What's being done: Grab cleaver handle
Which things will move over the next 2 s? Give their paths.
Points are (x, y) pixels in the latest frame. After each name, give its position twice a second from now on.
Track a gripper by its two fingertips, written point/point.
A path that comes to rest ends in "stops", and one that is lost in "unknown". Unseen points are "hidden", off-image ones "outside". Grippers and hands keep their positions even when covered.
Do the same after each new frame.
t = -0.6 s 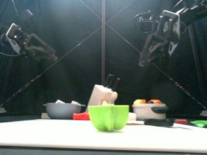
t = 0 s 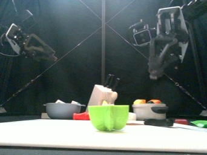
star fruit half with seeds: (104, 112) (100, 112) (96, 112) (90, 112) (88, 112)
robot's right gripper: (150, 69)/(154, 81) (150, 97)/(156, 105) (154, 113)/(159, 118) (153, 116)/(158, 120) (158, 111)/(160, 112)

